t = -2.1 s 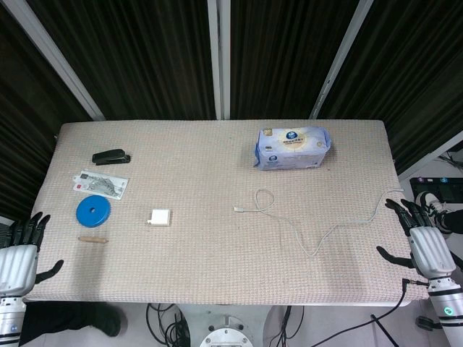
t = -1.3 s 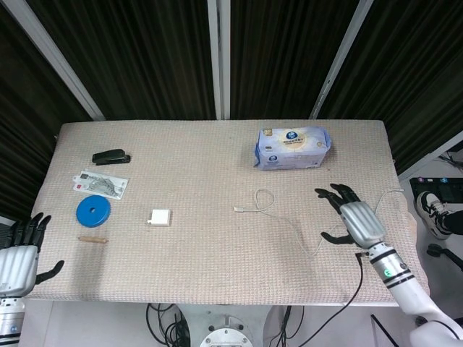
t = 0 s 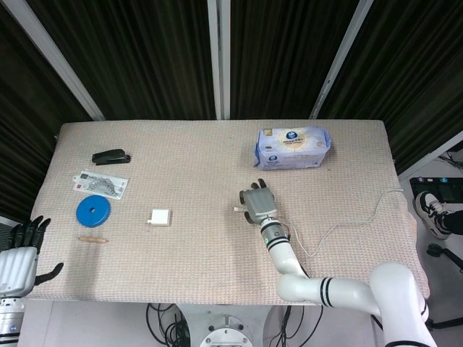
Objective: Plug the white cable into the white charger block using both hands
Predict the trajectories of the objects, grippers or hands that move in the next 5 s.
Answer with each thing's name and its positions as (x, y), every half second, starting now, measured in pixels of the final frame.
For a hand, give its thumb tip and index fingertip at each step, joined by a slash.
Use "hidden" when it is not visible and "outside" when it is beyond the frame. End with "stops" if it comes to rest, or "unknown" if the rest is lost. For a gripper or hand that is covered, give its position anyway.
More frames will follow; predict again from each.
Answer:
white charger block: (160, 218) (160, 218) (160, 218) (160, 218) (160, 218) (160, 218) (160, 218) (161, 217) (163, 216) (171, 209) (183, 201)
left robot hand: (62, 263)/(50, 218) (62, 264)/(49, 220) (61, 264)/(49, 220) (61, 263)/(50, 219) (75, 256)/(69, 211) (112, 243)/(113, 203) (152, 231)/(160, 201) (156, 225)/(161, 205) (158, 224)/(162, 206) (167, 218)/(169, 200) (179, 211)/(182, 192)
right robot hand: (245, 213)/(242, 203) (243, 214)/(241, 205) (243, 214)/(241, 206) (241, 212)/(239, 205) (241, 208)/(239, 201) (247, 203)/(244, 196) (254, 199)/(252, 192) (258, 198)/(255, 192) (259, 199)/(256, 192) (254, 204)/(251, 197) (234, 208)/(231, 202)

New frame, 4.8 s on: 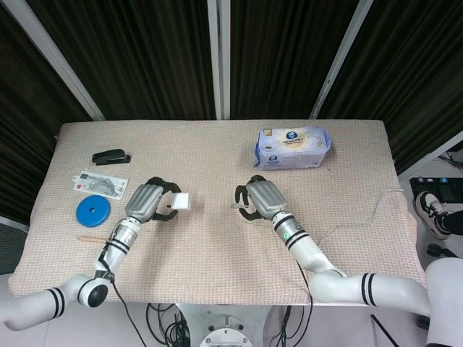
white charger block: (180, 202) (187, 200) (188, 201) (189, 202) (190, 202) (191, 201) (191, 201) (191, 201) (190, 201) (189, 201) (183, 201)
white cable: (310, 222) (300, 221) (296, 220) (294, 220) (293, 220) (293, 220) (293, 220) (292, 220) stops
left robot hand: (176, 211)/(179, 192) (183, 210)/(187, 191) (184, 210)/(188, 191) (186, 210)/(189, 192) (186, 210)/(190, 192) (187, 210)/(191, 192) (187, 210)/(192, 191) (187, 210)/(192, 191) (187, 210)/(192, 192) (186, 210)/(190, 191) (179, 209)/(182, 190)
right robot hand: (240, 209)/(237, 202) (221, 207)/(218, 201) (215, 206)/(212, 200) (210, 205)/(207, 198) (209, 205)/(206, 199) (208, 205)/(205, 199) (207, 205)/(205, 199) (207, 205)/(204, 199) (205, 205)/(202, 199) (205, 210)/(199, 194) (219, 212)/(210, 171)

